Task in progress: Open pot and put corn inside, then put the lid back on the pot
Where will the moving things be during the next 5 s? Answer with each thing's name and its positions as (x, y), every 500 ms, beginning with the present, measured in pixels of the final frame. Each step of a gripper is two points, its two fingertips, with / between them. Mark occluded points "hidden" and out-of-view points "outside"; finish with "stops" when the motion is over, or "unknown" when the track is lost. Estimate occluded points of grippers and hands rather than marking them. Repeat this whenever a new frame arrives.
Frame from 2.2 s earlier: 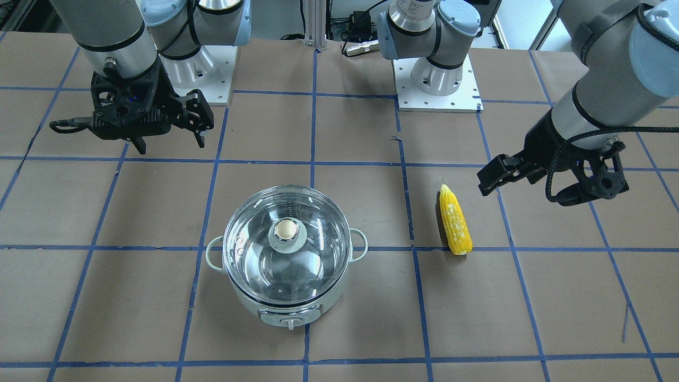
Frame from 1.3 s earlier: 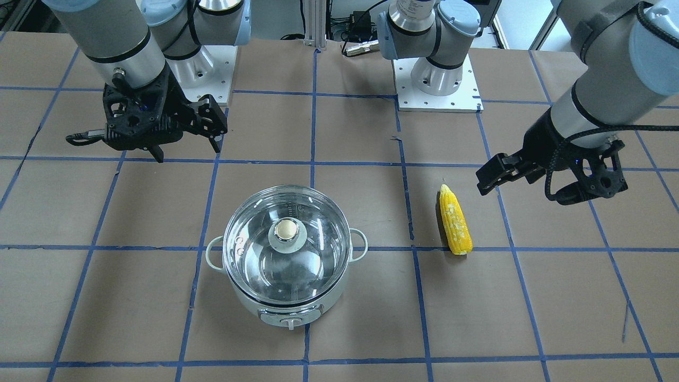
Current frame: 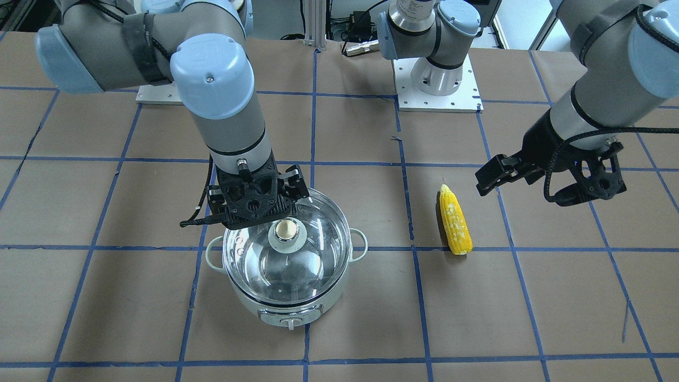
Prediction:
robot's left gripper: (524, 180)/(482, 191) (522, 181)/(479, 190) (500, 199)/(460, 207) (482, 203)/(446, 211) (477, 223)/(441, 231) (477, 233)/(442, 240) (473, 230)/(438, 235) stops
robot's right gripper: (292, 210)/(243, 222) (300, 209)/(254, 220) (303, 215)/(257, 226) (303, 221)/(257, 235) (305, 222)/(260, 237) (308, 232)/(261, 236) (315, 233)/(270, 237) (312, 235)/(274, 239) (307, 238)/(278, 242) (304, 239)/(279, 242) (301, 238)/(275, 241)

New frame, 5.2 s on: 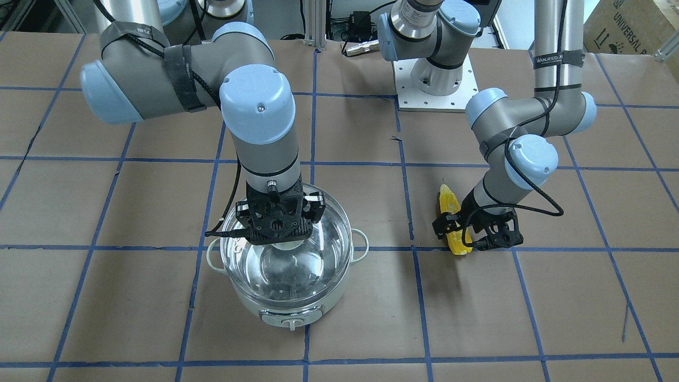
glass pot lid with knob: (286, 239) (280, 232) (251, 225) (223, 218) (203, 201) (186, 184) (184, 186) (185, 194) (186, 202) (192, 207) (210, 209)
yellow corn cob: (454, 221) (452, 218) (455, 202) (458, 186) (405, 193) (343, 205) (312, 231) (309, 241) (306, 250) (303, 257) (303, 257)
robot's left gripper: (473, 229)/(439, 235) (462, 238)/(443, 241) (465, 237)/(455, 239) (462, 198)/(452, 201) (386, 205)/(376, 209) (346, 237)/(336, 241) (323, 251)/(314, 255) (348, 242)/(309, 255) (434, 241)/(390, 245) (503, 198)/(458, 201) (505, 174)/(460, 179)
robot's right gripper: (300, 232)/(274, 236) (295, 222)/(269, 225) (272, 215)/(245, 219) (227, 202)/(198, 207) (208, 178)/(179, 183) (198, 173)/(169, 179) (196, 176)/(167, 183) (191, 196)/(159, 204) (193, 200)/(162, 208) (206, 191)/(177, 198) (219, 190)/(191, 197)

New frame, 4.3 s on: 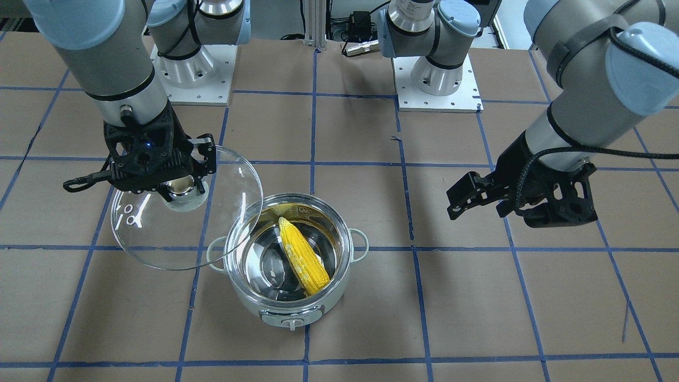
glass pot lid with knob: (187, 207) (205, 208) (222, 210) (244, 220) (266, 231) (279, 236) (286, 239) (288, 243) (289, 246) stops
robot's left gripper: (493, 214)/(449, 216) (505, 180)/(460, 183) (510, 170)/(466, 179) (516, 166)/(471, 174) (525, 159)/(480, 168) (523, 159)/(477, 168) (520, 157)/(475, 165) (517, 157)/(472, 164) stops
robot's right gripper: (202, 191)/(173, 199) (217, 190)/(188, 198) (234, 193)/(206, 199) (267, 205)/(240, 211) (283, 220)/(258, 225) (294, 222)/(269, 227) (299, 225)/(274, 230) (301, 231)/(276, 237) (304, 241)/(279, 246) stops

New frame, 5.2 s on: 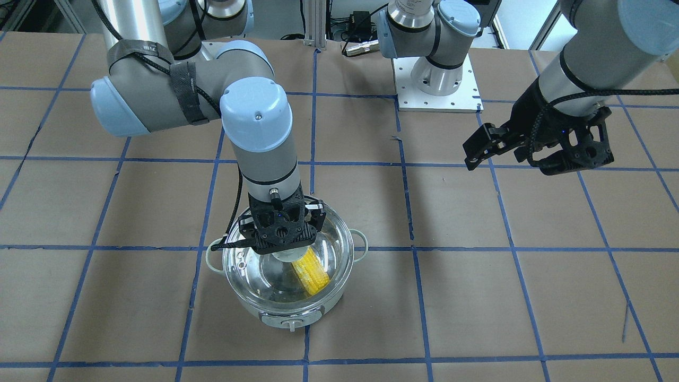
robot's right gripper: (302, 243)/(277, 248) (301, 241)/(276, 246) (301, 239)/(276, 244) (304, 238)/(276, 244) (311, 240)/(272, 248) (289, 242)/(243, 250) (248, 225)/(195, 232) (213, 191)/(161, 196) (187, 151)/(135, 156) (191, 135)/(137, 141) (190, 139)/(135, 144)

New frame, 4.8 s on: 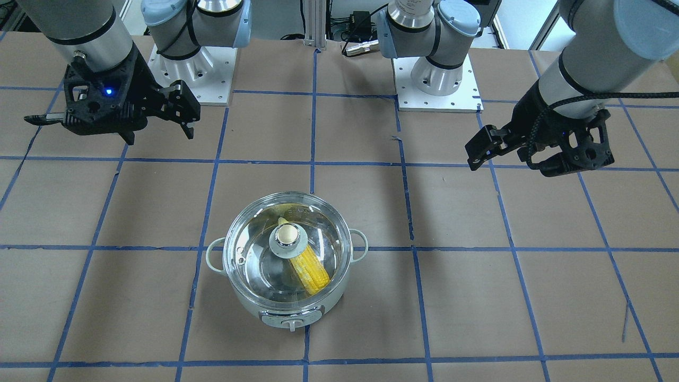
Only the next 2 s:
robot's right gripper: (190, 137)/(136, 142) (189, 142)/(135, 148) (185, 151)/(129, 156) (184, 150)/(128, 156) (188, 154)/(134, 159)

